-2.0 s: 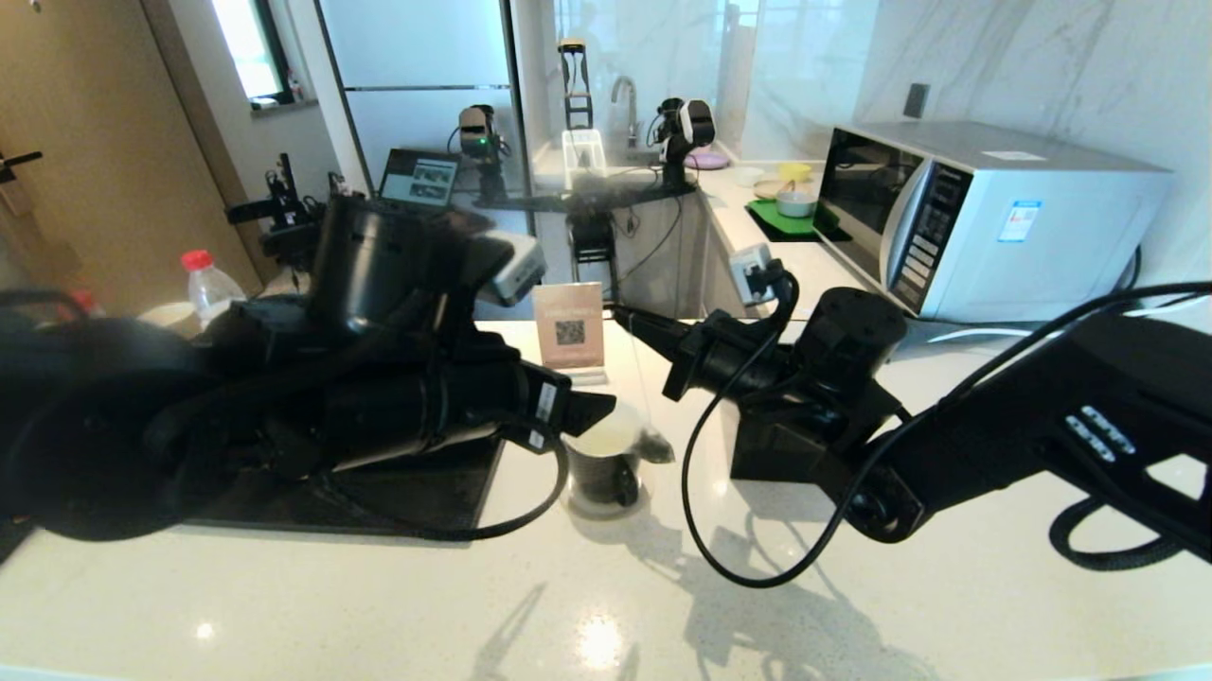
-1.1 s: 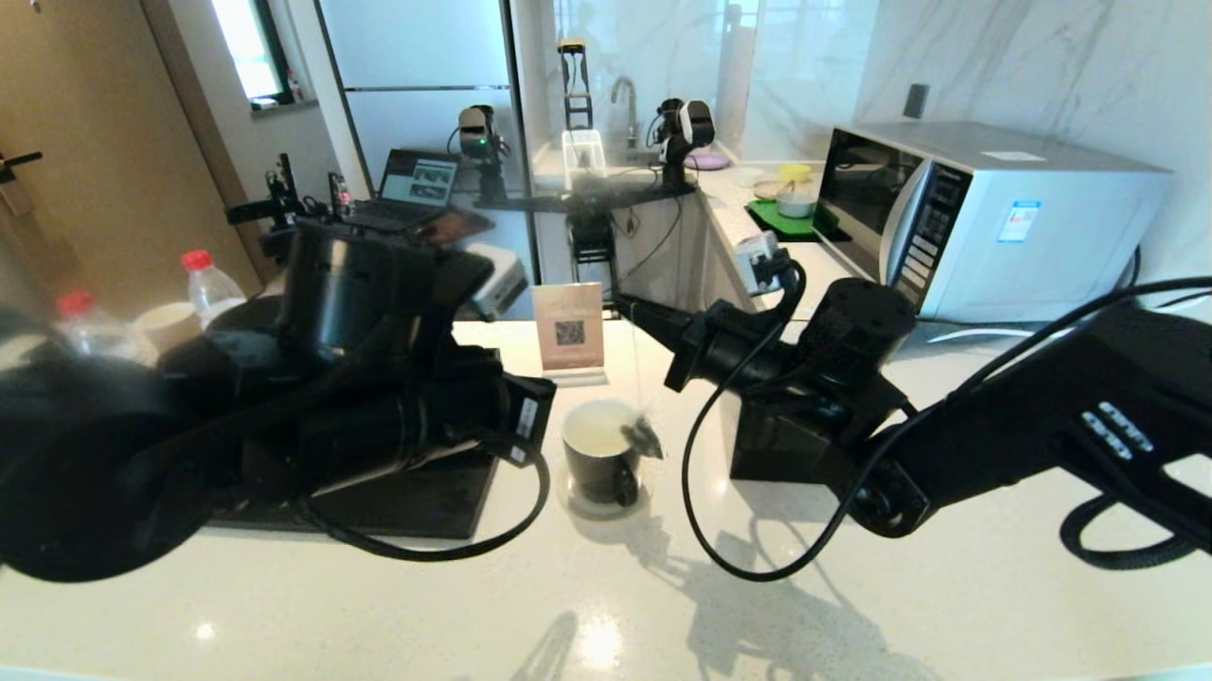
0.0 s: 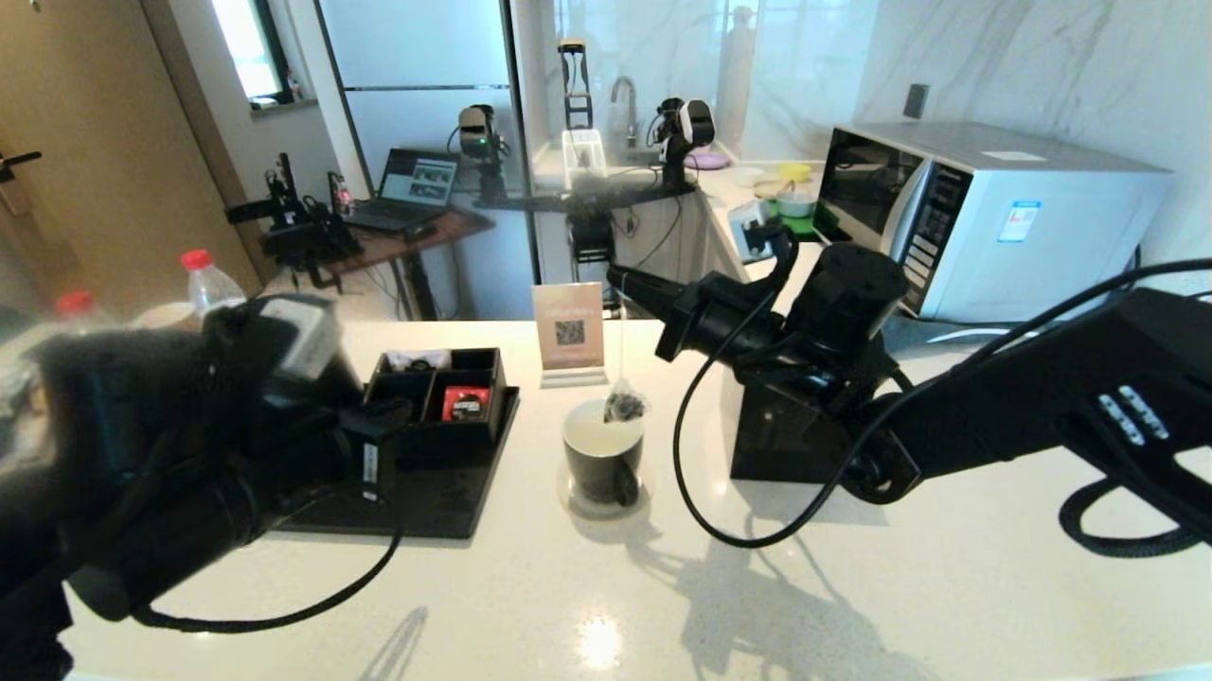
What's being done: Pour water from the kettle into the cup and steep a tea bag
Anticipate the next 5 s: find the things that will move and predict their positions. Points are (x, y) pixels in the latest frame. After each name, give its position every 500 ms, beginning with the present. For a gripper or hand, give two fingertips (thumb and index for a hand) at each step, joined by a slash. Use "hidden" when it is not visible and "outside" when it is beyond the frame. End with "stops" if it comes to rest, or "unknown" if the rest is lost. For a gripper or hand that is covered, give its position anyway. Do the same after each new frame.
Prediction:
tea bag: (623, 403) (621, 396) (620, 390) (624, 375) (628, 367) (630, 376) (629, 381) (611, 389) (606, 410) (609, 437) (606, 429)
robot's left gripper: (403, 396)/(406, 397) (325, 426)/(327, 426) (233, 480)/(236, 480) (213, 496)/(216, 496) (187, 491)/(191, 491) (88, 589)/(92, 589) outside outside stops
robot's right gripper: (616, 260)/(618, 259) (616, 244)/(617, 243) (611, 243)/(612, 242) (617, 228)/(618, 227) (626, 220)/(627, 219) (625, 226)/(626, 225) (613, 239)/(614, 238) (612, 248)/(613, 247) (605, 279)/(606, 278) (598, 331)/(598, 330) (587, 335)/(588, 334)

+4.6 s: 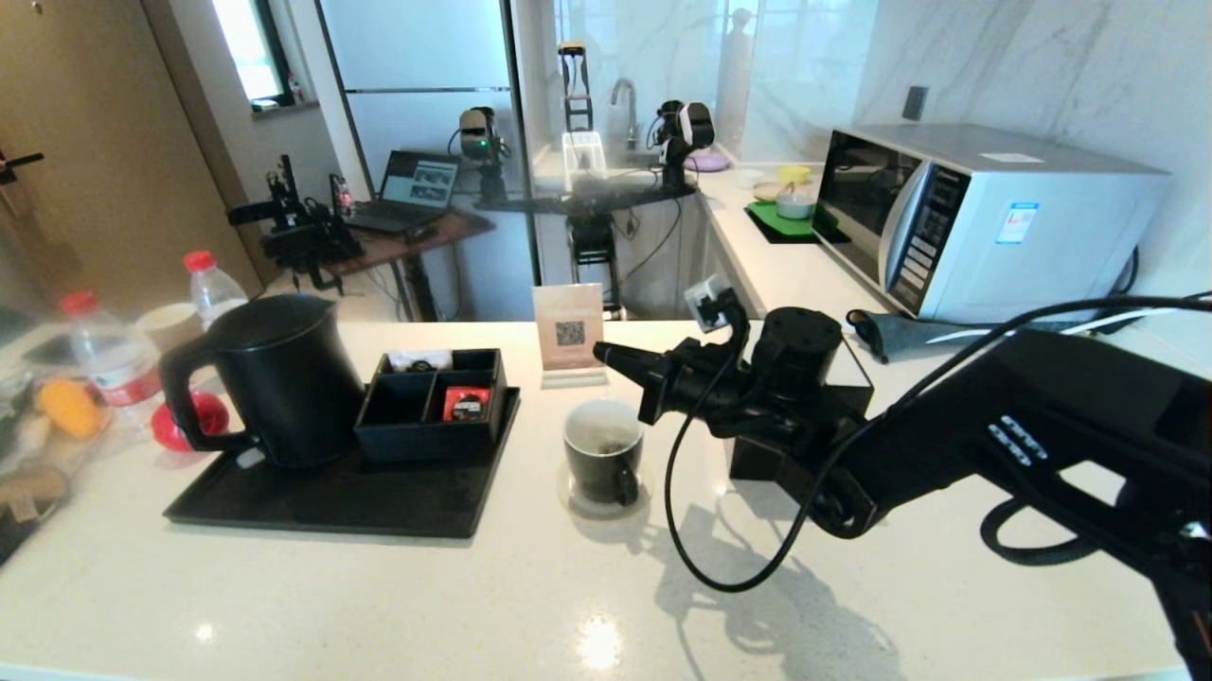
tea bag: (610, 443) (605, 425) (600, 408) (601, 424) (604, 449) (602, 444) (605, 412) (607, 407) (603, 438) stops
hand on the right: outside outside outside outside outside outside outside outside (301, 131)/(299, 138) (277, 143)/(274, 151) (240, 163)/(236, 170)
robot's right gripper: (595, 338)/(596, 338) (586, 321)/(587, 320) (590, 248)/(591, 247) (593, 289)/(594, 289) (596, 357)/(597, 356) (594, 341)/(595, 341) (598, 254)/(599, 253) (596, 251)/(598, 250) (599, 321)/(600, 320) (593, 380)/(594, 379) (591, 321)/(592, 320)

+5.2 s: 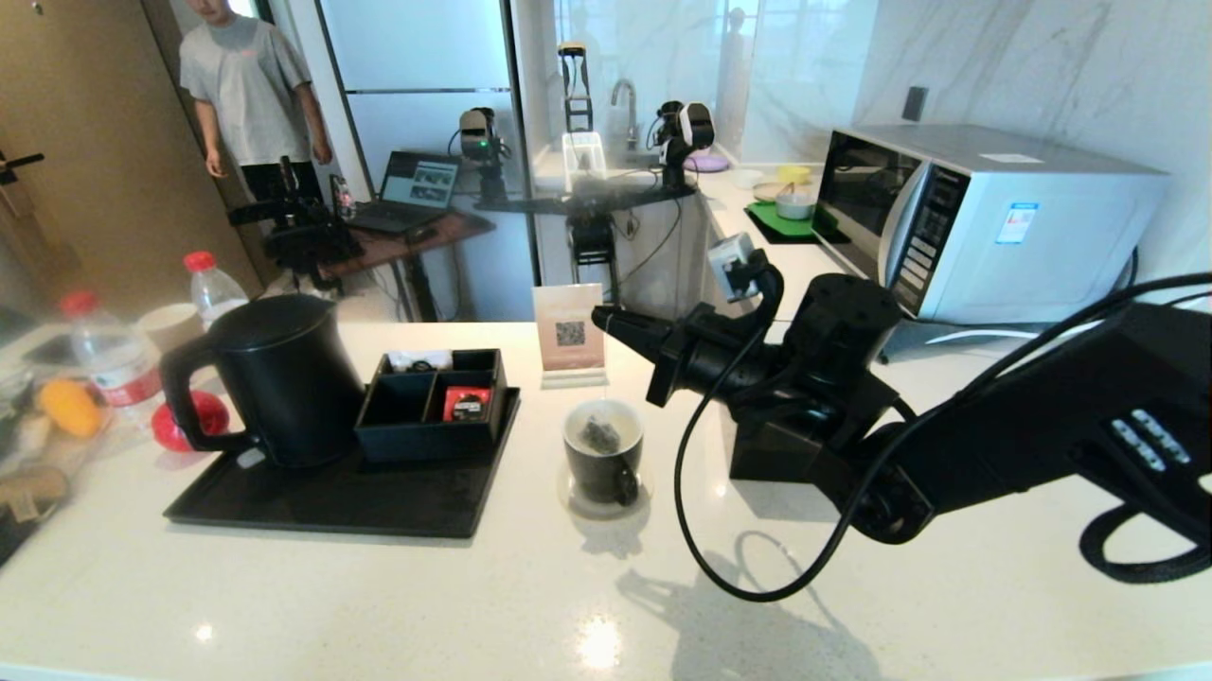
tea bag: (600, 435) (602, 440) (608, 445) (615, 450) (646, 425) (711, 376) (786, 320) (816, 337) (809, 344) (802, 349) (794, 353)
hand on the left: (316, 159)/(324, 166) (250, 183)/(258, 190) (138, 217)/(145, 227) (14, 255)/(21, 268) outside outside outside outside (155, 261)/(174, 272) (239, 225)/(258, 230) (322, 188)/(341, 187)
hand on the right: (222, 172)/(218, 180) (162, 201)/(158, 210) outside outside outside outside outside outside (51, 308)/(45, 329) (118, 295)/(113, 316) (184, 282)/(180, 303)
robot's right gripper: (596, 302)/(598, 301) (611, 315)/(612, 315) (616, 313)/(617, 313) (621, 318)/(622, 317) (640, 268)/(641, 268) (728, 175)/(729, 175) (808, 161)/(809, 161) (836, 188)/(837, 188) (830, 202)/(831, 202) (801, 231)/(802, 231) (800, 271)/(801, 271)

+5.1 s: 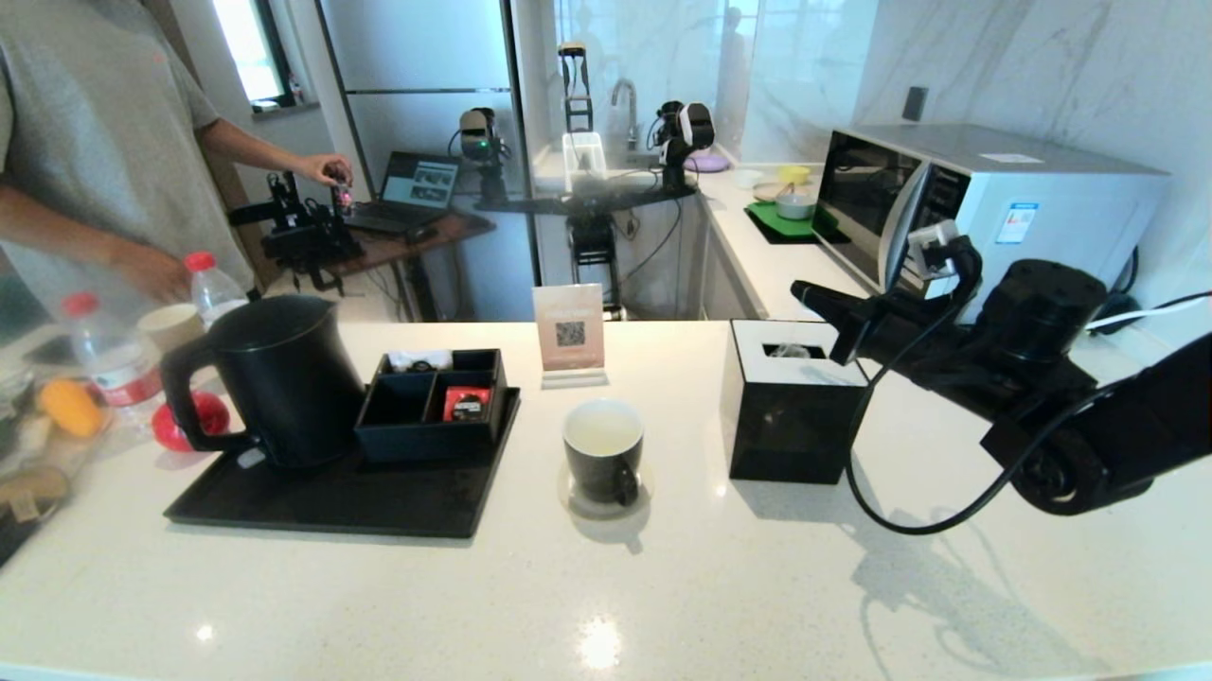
hand on the left: (333, 183)/(352, 182) (309, 178)/(330, 178) outside outside outside outside outside outside outside outside outside
hand on the right: (193, 280)/(189, 301) (292, 288)/(287, 309) (300, 295)/(293, 314) (318, 284)/(312, 302) (290, 282)/(283, 301) (283, 272)/(275, 291) (334, 243)/(333, 259) (354, 220)/(357, 235) (354, 202)/(359, 218) (355, 183)/(362, 198) (356, 163)/(366, 177)
robot's right gripper: (800, 275)/(801, 275) (803, 260)/(804, 260) (808, 229)/(809, 228) (807, 303)/(808, 303) (828, 232)/(829, 231) (838, 208)/(839, 208) (835, 279)/(837, 279) (832, 299)/(833, 299) (846, 289)/(879, 280) (883, 309)/(934, 297) (866, 390)/(922, 364)

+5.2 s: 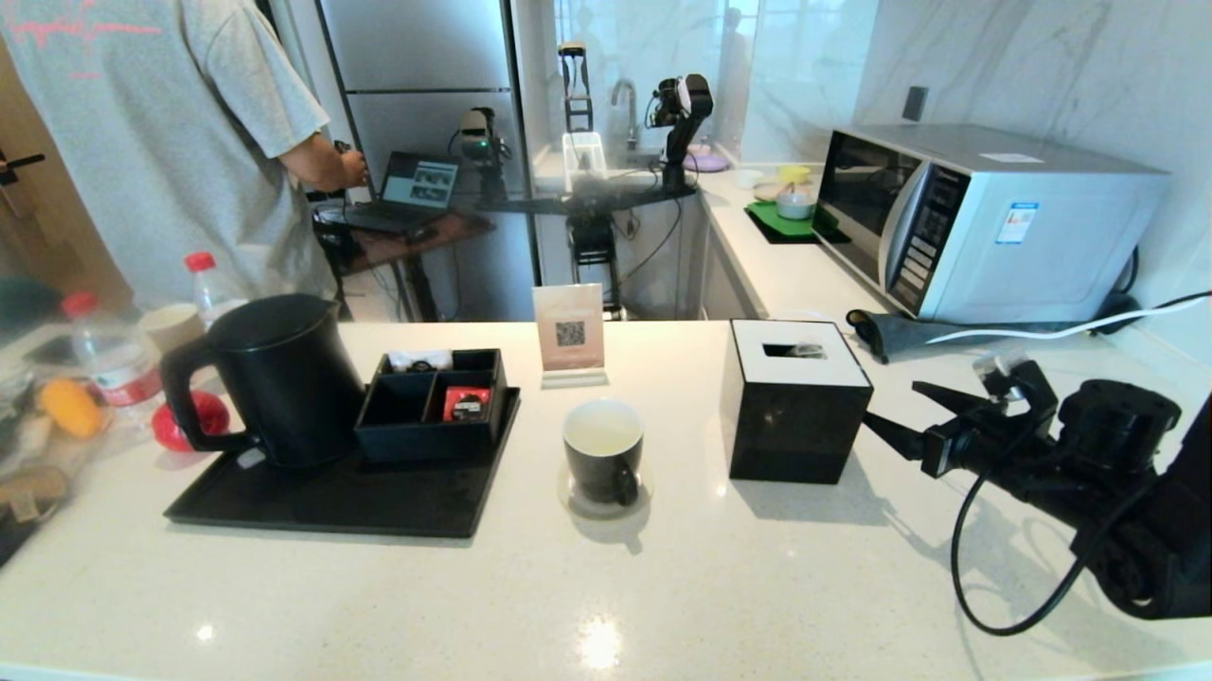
hand on the right: (356, 155)/(367, 168) (371, 132)/(383, 145) (400, 131)/(411, 140) (421, 129)/(434, 138) (428, 125)/(442, 134) stops
robot's right gripper: (864, 404)/(921, 378) (864, 423)/(922, 396) (926, 400)/(993, 382) (997, 306)/(1043, 298) (953, 178)/(954, 179) (858, 164)/(859, 167) (815, 202)/(815, 204) (807, 275)/(807, 276) (807, 301)/(807, 303) (799, 319)/(800, 320) (799, 327)/(799, 328)

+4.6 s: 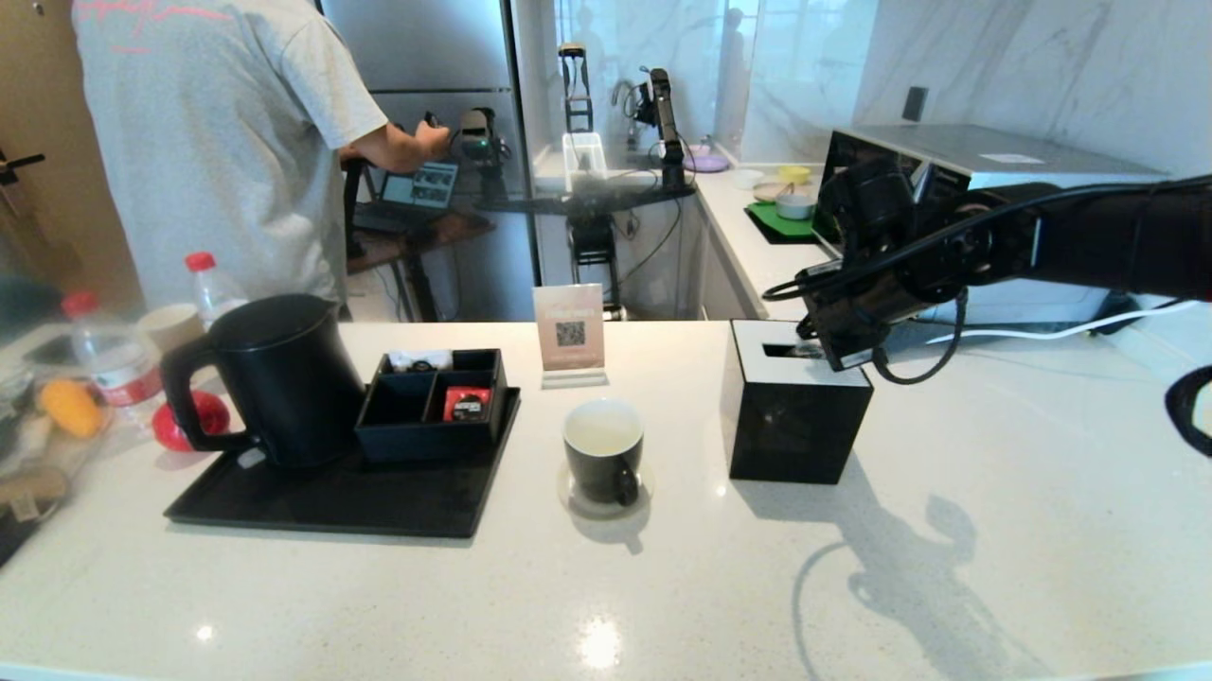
hand on the right: (437, 125)/(453, 134) (428, 117)/(444, 127) (415, 111)/(431, 120) (396, 113)/(412, 123) (383, 139)/(398, 150) (387, 158)/(402, 171) (397, 165)/(410, 177) (404, 166)/(415, 178) (406, 168)/(417, 181) (410, 172)/(420, 185) (415, 176)/(423, 189)
robot's right gripper: (799, 320)/(799, 322) (801, 327)/(802, 329) (809, 331)/(810, 332) (815, 347)/(816, 348) (811, 337)/(812, 339) (814, 317)/(815, 319) (857, 302)/(859, 303) (986, 298)/(988, 298) (1208, 219)/(1210, 218) outside outside

